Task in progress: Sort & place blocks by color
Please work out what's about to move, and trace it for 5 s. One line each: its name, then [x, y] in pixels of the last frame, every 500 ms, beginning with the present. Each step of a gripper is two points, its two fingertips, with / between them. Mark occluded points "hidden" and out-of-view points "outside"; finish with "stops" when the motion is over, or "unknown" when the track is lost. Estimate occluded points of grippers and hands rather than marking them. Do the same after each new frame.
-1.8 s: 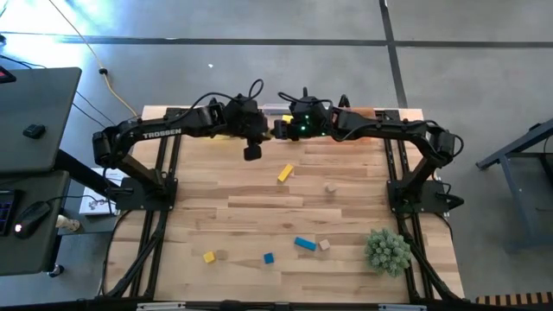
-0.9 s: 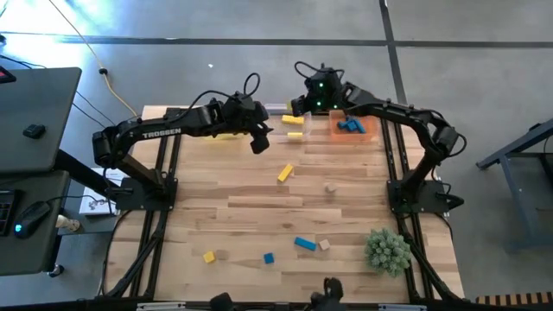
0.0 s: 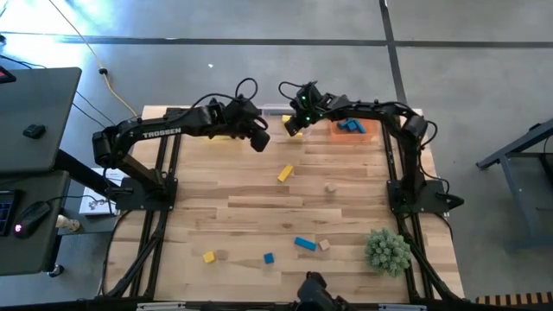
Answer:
short yellow block: [288, 124] [283, 124] [278, 123] [272, 122] stops
robot's left gripper: [257, 127]/[264, 133] [253, 138]/[259, 145] [247, 143]/[253, 151] [249, 151]/[254, 160] [251, 157]/[255, 167] [252, 158]/[255, 168] [252, 158]/[255, 168] [252, 158]/[256, 168] [253, 154]/[256, 164] [254, 144]/[258, 153] [254, 138]/[258, 146]
robot's right gripper: [287, 125]/[288, 124] [285, 130]/[289, 127] [291, 135]/[297, 132] [309, 170]/[315, 165] [326, 184]/[332, 177] [346, 189]/[353, 182] [330, 188]/[337, 184] [328, 184]/[338, 179] [329, 192]/[339, 186] [329, 190]/[333, 187] [309, 174]/[313, 171]

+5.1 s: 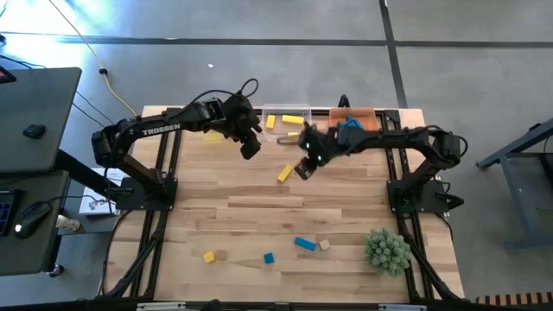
plain wooden cube: hidden [286, 128] [283, 119] [286, 115] [284, 114] [282, 114] [280, 113] [266, 112] hidden hidden hidden
robot's left gripper: [256, 137]/[260, 145] [260, 126]/[265, 133] [269, 119]/[271, 127] [277, 109]/[279, 118] [279, 109]/[281, 119] [278, 112]/[280, 119] [278, 113]/[279, 118] [264, 111]/[266, 116] [231, 111]/[234, 114] [227, 121]/[230, 125] [225, 122]/[232, 127]
robot's right gripper: [303, 167]/[307, 163] [284, 132]/[287, 128] [285, 124]/[285, 119] [288, 120]/[287, 115] [283, 120]/[282, 114] [281, 121]/[280, 115] [281, 120]/[280, 114] [283, 111]/[286, 98] stops

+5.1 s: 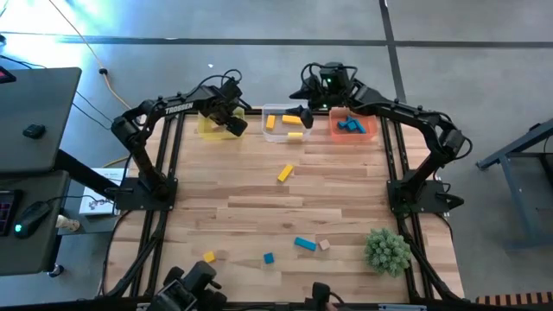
long yellow block: [285, 173] [285, 173] [285, 173] [285, 173] [285, 173] [285, 173] [281, 163] [279, 124] [285, 115] [291, 124] [291, 129]
robot's left gripper: [225, 123]/[233, 128] [231, 111]/[238, 117] [229, 117]/[235, 126] [222, 142]/[228, 150] [224, 149]/[230, 158] [226, 148]/[232, 156] [230, 145]/[236, 154] [229, 142]/[235, 149] [239, 124]/[246, 131] [243, 106]/[251, 112] [242, 109]/[250, 114]
robot's right gripper: [285, 111]/[289, 99] [284, 134]/[283, 120] [279, 158]/[276, 145] [283, 174]/[278, 162] [289, 177]/[283, 166] [290, 177]/[287, 172] [284, 169]/[283, 166] [277, 126]/[277, 122] [290, 123]/[291, 120] [294, 128]/[295, 124] [293, 128]/[296, 120]

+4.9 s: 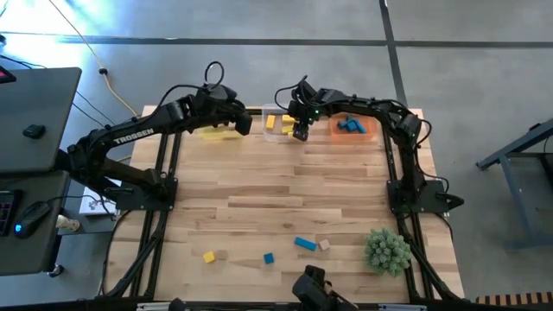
robot's left gripper: [243, 107]/[251, 112] [237, 120]/[245, 125] [237, 150]/[242, 157] [228, 187]/[230, 198] [221, 215]/[221, 226] [218, 232]/[219, 244] [220, 245]/[220, 257] [222, 249]/[221, 261] [225, 248]/[225, 254] [233, 227]/[232, 233] [242, 182]/[243, 187]
robot's right gripper: [293, 130]/[296, 121] [293, 116]/[296, 107] [297, 106]/[301, 98] [292, 127]/[296, 119] [285, 146]/[290, 137] [285, 152]/[289, 143] [288, 154]/[293, 145] [289, 153]/[295, 144] [290, 153]/[295, 144] [291, 151]/[296, 142] [293, 148]/[297, 138]

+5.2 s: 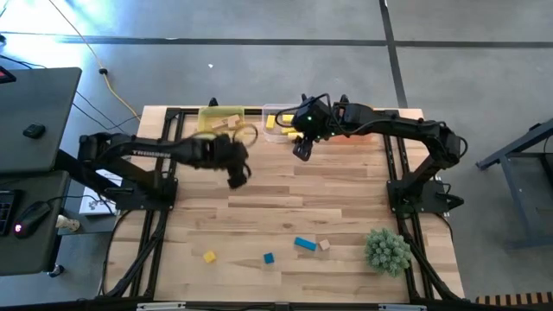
robot's left gripper: [240, 160]/[242, 165] [229, 123]/[233, 127] [217, 115]/[222, 118] [220, 114]/[225, 117] [220, 114]/[227, 119] [221, 113]/[227, 119] [226, 129]/[231, 136] [228, 144]/[232, 152] [231, 149]/[234, 156] stops
robot's right gripper: [293, 141]/[297, 132] [296, 126]/[301, 117] [294, 115]/[300, 106] [293, 118]/[298, 110] [285, 135]/[291, 127] [282, 170]/[289, 162] [291, 204]/[299, 193] [296, 234]/[302, 221] [303, 250]/[309, 236] [306, 251]/[312, 241] [307, 245]/[309, 242]

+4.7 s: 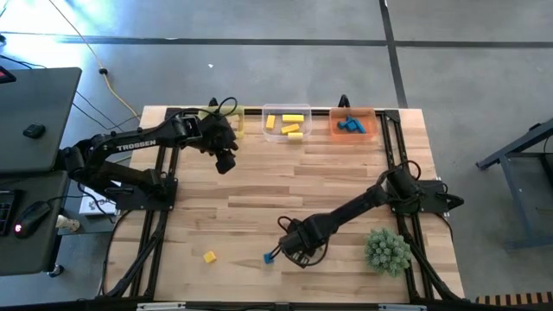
robot's left gripper: [231, 148]/[234, 156] [231, 148]/[235, 156] [231, 148]/[235, 156] [231, 148]/[235, 155] [231, 147]/[234, 154] [230, 147]/[234, 154] [230, 147]/[235, 154] [229, 149]/[235, 155] [224, 153]/[230, 158] [220, 174]/[226, 179] [214, 202]/[221, 209]
robot's right gripper: [308, 247]/[311, 243] [301, 237]/[303, 234] [301, 197]/[302, 193] [312, 156]/[313, 152] [332, 123]/[334, 120] [342, 117]/[345, 114] [349, 120]/[351, 118] [350, 124]/[353, 120] [351, 123]/[356, 117] [340, 113]/[345, 108] [323, 108]/[328, 102]

